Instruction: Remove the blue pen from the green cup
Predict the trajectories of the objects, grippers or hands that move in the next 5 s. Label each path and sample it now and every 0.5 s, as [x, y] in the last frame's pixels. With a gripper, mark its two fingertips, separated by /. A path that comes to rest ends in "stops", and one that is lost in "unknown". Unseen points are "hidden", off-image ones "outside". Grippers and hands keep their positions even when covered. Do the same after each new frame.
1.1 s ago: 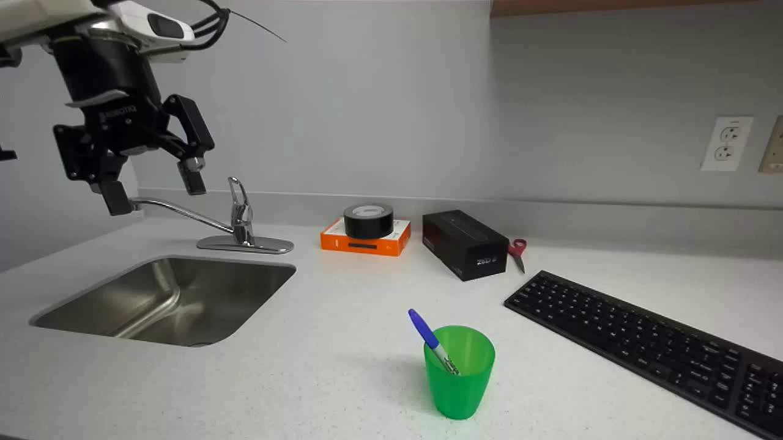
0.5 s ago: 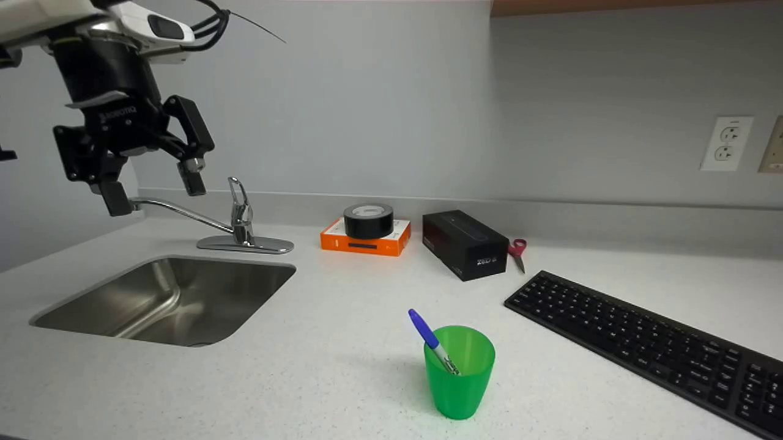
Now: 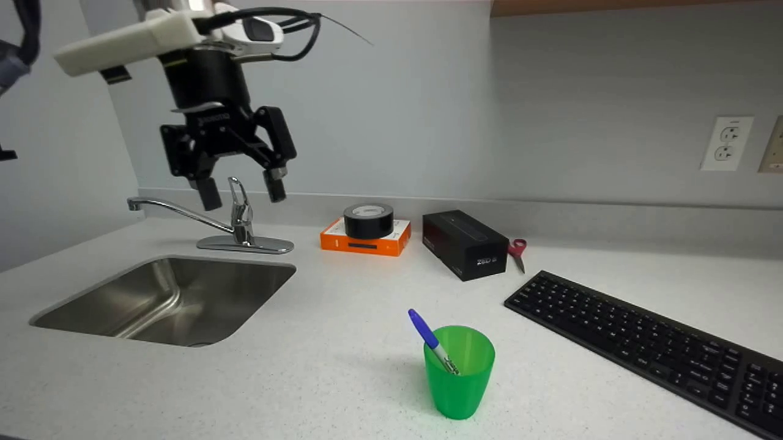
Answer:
blue pen: [436, 346] [436, 346] [436, 346] [436, 346] [436, 346] [436, 346] [436, 346] [446, 332] [415, 271] [373, 220] [344, 253]
green plastic cup: [459, 370] [459, 370] [459, 370] [459, 370] [459, 370] [459, 370] [459, 370] [460, 355] stops
black two-finger gripper: [213, 209]/[278, 200] [316, 219]/[381, 225] [317, 223]/[381, 229] [339, 262]/[405, 268] [357, 294]/[424, 298] [374, 322]/[439, 325] [405, 333]/[430, 335] [421, 323]/[437, 324] [389, 263]/[404, 264] [349, 215]/[363, 215] [324, 256]/[334, 258]

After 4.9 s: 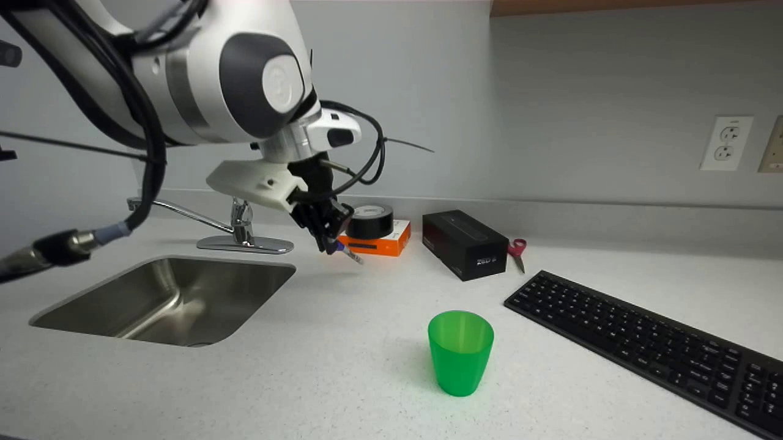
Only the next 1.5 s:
blue pen: [343, 249] [341, 268] [326, 271] [322, 265]
black two-finger gripper: [323, 252]/[333, 253] [326, 275]/[340, 280] [323, 272]/[351, 283] [318, 264]/[357, 279]

